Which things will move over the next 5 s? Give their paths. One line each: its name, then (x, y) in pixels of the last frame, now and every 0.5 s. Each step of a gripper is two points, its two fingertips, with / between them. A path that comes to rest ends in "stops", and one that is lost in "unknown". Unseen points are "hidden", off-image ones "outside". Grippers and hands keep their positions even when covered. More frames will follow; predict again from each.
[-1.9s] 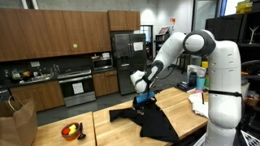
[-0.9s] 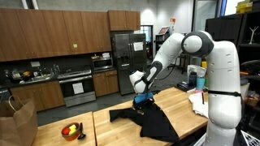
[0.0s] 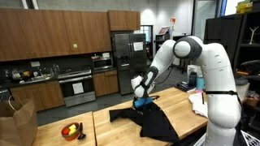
black graphic T-shirt: (149, 118) (149, 118) (149, 117) (149, 117) (153, 117) (158, 117) stops
gripper: (149, 113)/(144, 115) (145, 112)/(145, 112) (149, 107)/(148, 107) (159, 108)/(159, 108) (179, 108)/(179, 108) (190, 107)/(188, 107) (168, 102)/(161, 104) (159, 99)/(151, 100) (159, 100)/(151, 102) (159, 100)/(151, 102) (158, 102)/(150, 105)

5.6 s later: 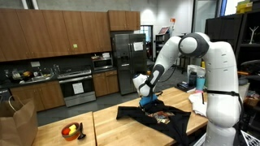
black graphic T-shirt: (158, 118) (158, 118) (158, 118) (158, 118) (158, 117) (158, 116) (159, 115) (159, 114) (159, 114) (160, 114) (162, 113)
gripper: (155, 107)/(146, 111) (155, 107)/(147, 112) (153, 108)/(146, 113) (151, 107)/(146, 111) (147, 107)/(146, 107) (148, 98)/(148, 98) (154, 90)/(154, 90) (161, 86)/(160, 87) (161, 86)/(161, 86) (167, 86)/(167, 86) (171, 87)/(170, 87)

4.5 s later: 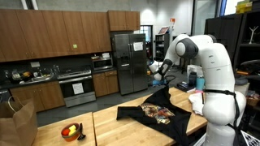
gripper: (168, 86)/(167, 86) (171, 87)/(170, 87) (175, 84)/(175, 84) (177, 85)/(175, 86) (169, 82)/(164, 83) (163, 80)/(157, 80) (160, 84)/(154, 84) (156, 91)/(150, 90) (157, 96)/(152, 94) (157, 101)/(153, 99) (154, 99)/(152, 98)

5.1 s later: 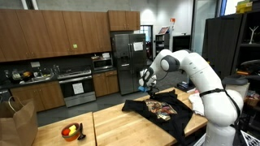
gripper: (154, 99)/(152, 98) (153, 98)/(153, 98) (152, 97)/(152, 97) (152, 97)/(152, 97) (151, 95)/(151, 95) (153, 92)/(153, 92) (159, 90)/(159, 90) (162, 90)/(160, 90) (157, 91)/(151, 90) (165, 93)/(157, 95) (165, 94)/(157, 96)

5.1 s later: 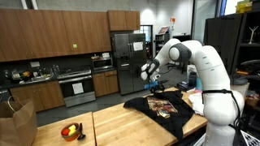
gripper: (164, 94)/(157, 96) (164, 103)/(156, 106) (169, 107)/(161, 111) (175, 111)/(167, 115) (175, 115)/(171, 117) (176, 115)/(176, 115) (182, 115)/(182, 115) (190, 114)/(189, 114) (196, 118)/(195, 118) (197, 118)/(196, 119) (200, 117)/(192, 117)

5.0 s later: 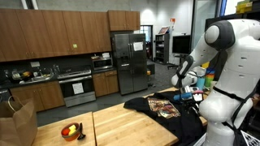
gripper: (200, 117)/(192, 117) (187, 110)/(176, 110) (170, 108)/(160, 108) (161, 111)/(151, 113) (156, 116)/(148, 119) (152, 119)/(149, 121) (158, 113)/(153, 117) (158, 113)/(155, 115) (158, 116)/(158, 116) (157, 120)/(157, 120) (155, 121)/(155, 122)

